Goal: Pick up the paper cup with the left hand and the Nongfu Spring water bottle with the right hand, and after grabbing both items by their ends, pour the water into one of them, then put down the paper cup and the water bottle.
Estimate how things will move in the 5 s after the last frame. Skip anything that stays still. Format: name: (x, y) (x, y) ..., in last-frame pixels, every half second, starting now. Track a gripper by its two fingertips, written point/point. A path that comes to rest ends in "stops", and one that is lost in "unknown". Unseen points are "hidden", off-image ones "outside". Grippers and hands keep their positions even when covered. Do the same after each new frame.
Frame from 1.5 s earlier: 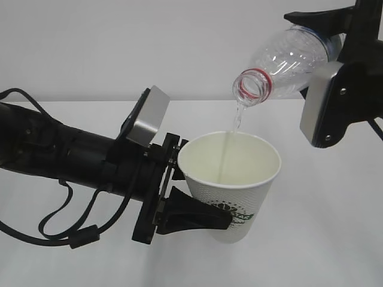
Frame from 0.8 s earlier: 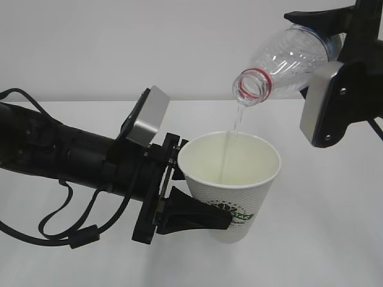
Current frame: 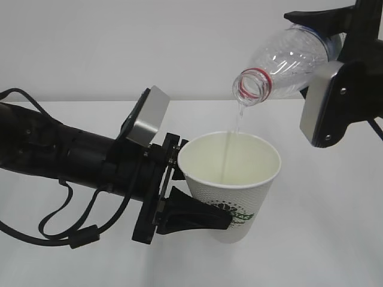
robot's right gripper: (282, 61)/(290, 20) (281, 59)/(290, 16) (281, 58)/(290, 16) (281, 57)/(290, 15) (281, 57)/(290, 15) (282, 56)/(292, 13) (284, 54)/(294, 12) stops

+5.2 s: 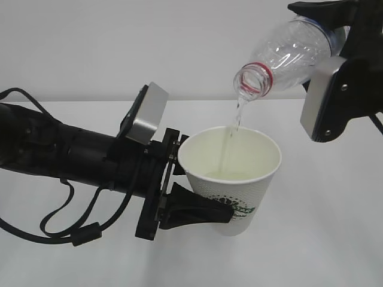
white paper cup with green logo: (230, 179) (230, 179) (230, 179) (230, 181) (229, 185) stops
robot's left gripper: (231, 176)/(231, 210) (231, 176)/(231, 210) (231, 176)/(231, 210) (231, 176)/(231, 210) (230, 182)/(229, 217) stops

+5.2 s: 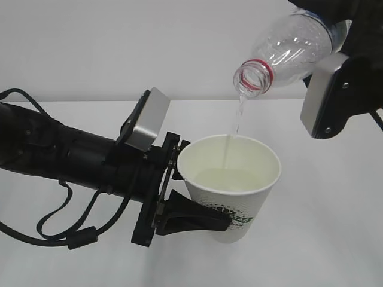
clear water bottle with red label: (297, 48) (297, 48) (296, 48) (297, 47) (297, 47) (297, 45) (298, 45) (300, 40) (302, 35) (308, 26) (316, 17)
robot's left gripper: (230, 183)/(229, 218) (230, 183)/(229, 218) (230, 183)/(229, 218) (230, 182)/(229, 215) (230, 181)/(229, 214) (230, 181)/(229, 215) (230, 181)/(229, 215) (230, 181)/(229, 215) (230, 178)/(230, 212) stops
robot's right gripper: (285, 46)/(295, 3) (285, 46)/(295, 3) (285, 46)/(295, 3) (285, 44)/(295, 1) (285, 43)/(295, 0) (285, 42)/outside (285, 42)/outside (285, 42)/outside (287, 40)/outside (284, 40)/outside (282, 38)/outside

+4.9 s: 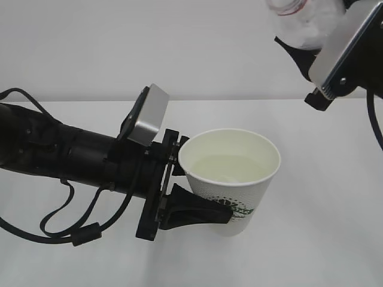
white paper cup with green logo: (229, 179) (229, 179) (229, 179) (229, 179) (229, 179) (229, 179) (229, 179) (229, 179) (229, 179) (229, 179) (228, 161)
clear water bottle with red label: (314, 18) (320, 12) (324, 8) (324, 10) (323, 26) (330, 45) (341, 63) (353, 78) (368, 87) (382, 96) (382, 98)
robot's left gripper: (230, 177)/(230, 211) (230, 177)/(231, 210) (230, 177)/(231, 210) (230, 177)/(231, 210) (230, 177)/(231, 210) (230, 177)/(231, 210) (230, 177)/(231, 210) (230, 177)/(231, 210) (230, 177)/(231, 210) (230, 177)/(231, 210) (231, 163)/(235, 194)
robot's right gripper: (283, 38)/outside (282, 36)/outside (281, 32)/outside (287, 24)/(321, 0) (287, 32)/(319, 17) (293, 54)/(324, 43) (305, 60)/(337, 50) (325, 90)/(359, 83) (374, 97)/outside (365, 95)/outside (363, 98)/outside

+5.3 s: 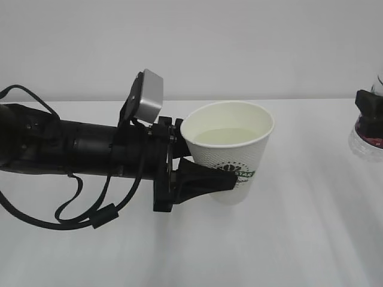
white paper cup with green logo: (228, 149) (218, 126) (198, 106) (168, 89) (131, 74) (96, 64) (66, 68) (50, 83) (44, 86) (40, 88) (38, 96)
robot's left gripper: (227, 152)/(234, 178) (217, 129)/(229, 153) (199, 110)/(214, 129) (166, 94)/(182, 108) (128, 78)/(145, 88) (99, 70)/(117, 78) (56, 72)/(77, 77) (49, 93)/(70, 97) (41, 90)/(62, 94) (36, 94)/(58, 97) (34, 107)/(55, 107)
robot's right gripper: (362, 99)/outside (362, 99)/outside (362, 99)/outside (358, 106)/outside stops

